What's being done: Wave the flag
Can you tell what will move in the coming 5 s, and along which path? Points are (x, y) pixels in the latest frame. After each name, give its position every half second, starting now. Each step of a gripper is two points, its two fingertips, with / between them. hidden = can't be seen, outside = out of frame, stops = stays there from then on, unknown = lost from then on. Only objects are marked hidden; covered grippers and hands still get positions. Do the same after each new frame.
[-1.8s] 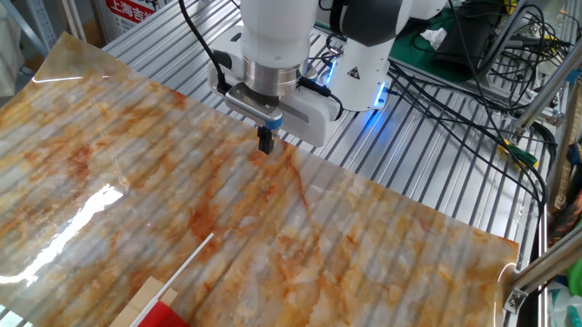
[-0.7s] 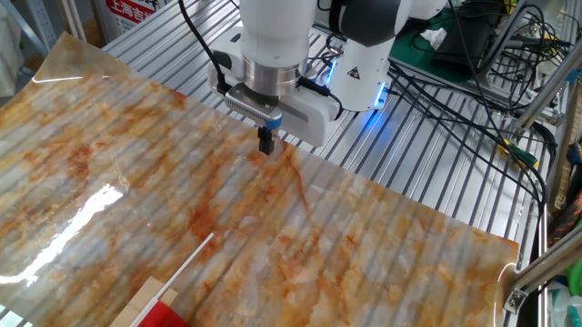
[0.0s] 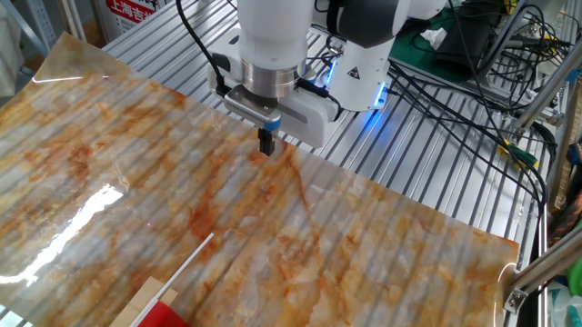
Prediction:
gripper: (266, 151)/(266, 151) (267, 151)/(267, 151) (267, 152)/(267, 152) (266, 152)/(266, 152) (266, 152)/(266, 152) (265, 153)/(265, 153) (262, 152)/(262, 152) (263, 153)/(263, 153) (261, 157)/(261, 157) (253, 166)/(253, 166) (251, 164)/(251, 164)

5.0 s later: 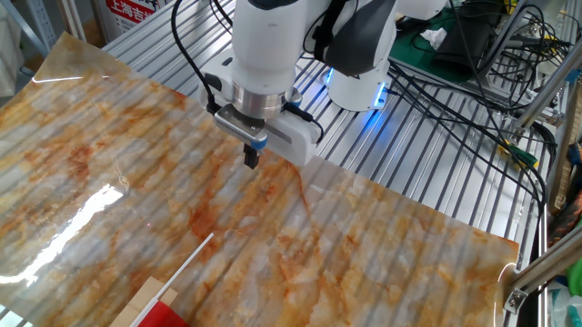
gripper: (251, 164)/(251, 164) (251, 164)/(251, 164) (251, 163)/(251, 163) (251, 164)/(251, 164) (251, 164)/(251, 164) (250, 166)/(250, 166) (234, 187)/(234, 187) (222, 198)/(222, 198) (219, 201)/(219, 201) (215, 213)/(215, 213) (215, 213)/(215, 213)

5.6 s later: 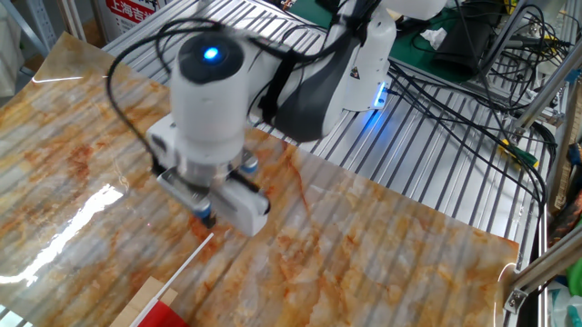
gripper: (208, 223)/(208, 223) (192, 246)/(192, 246) (183, 257)/(183, 257) (175, 265)/(175, 265) (181, 265)/(181, 265) (181, 265)/(181, 265) (181, 265)/(181, 265) (181, 265)/(181, 265) (181, 265)/(181, 265) (170, 251)/(204, 278) (174, 253)/(209, 277)

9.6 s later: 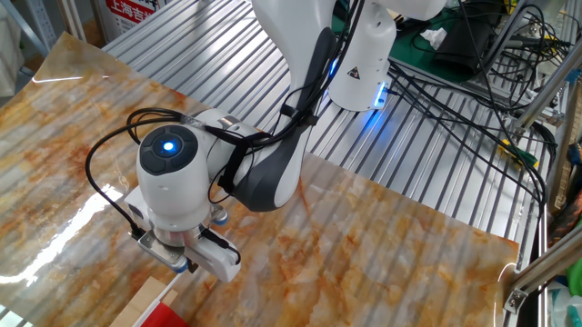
red flag with white pole: (160, 312) (160, 312) (160, 312) (160, 312) (154, 312) (148, 312) (141, 311) (134, 310) (126, 310) (117, 309) (98, 302)
gripper: (174, 255)/(209, 279) (174, 255)/(209, 279) (174, 255)/(209, 279) (174, 255)/(209, 279) (187, 266)/(188, 267) (183, 265)/(184, 265) (172, 257)/(173, 257) (171, 257)/(171, 257) (168, 258)/(169, 258) (158, 250)/(159, 250) (147, 236)/(147, 237)

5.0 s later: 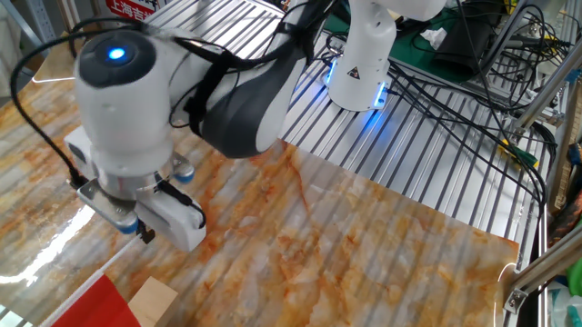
red flag with white pole: (98, 302) (88, 302) (73, 300) (51, 292) (31, 283) (39, 287) (73, 296) (101, 301) (135, 304) (180, 308) (171, 308)
gripper: (146, 236)/(146, 237) (141, 239)/(142, 239) (131, 235)/(132, 235) (104, 217)/(105, 218) (81, 202)/(81, 203) (100, 215)/(100, 215) (133, 230)/(134, 230) (166, 239)/(167, 240) (202, 245)/(202, 246) (223, 251)/(223, 252) (204, 247)/(205, 247)

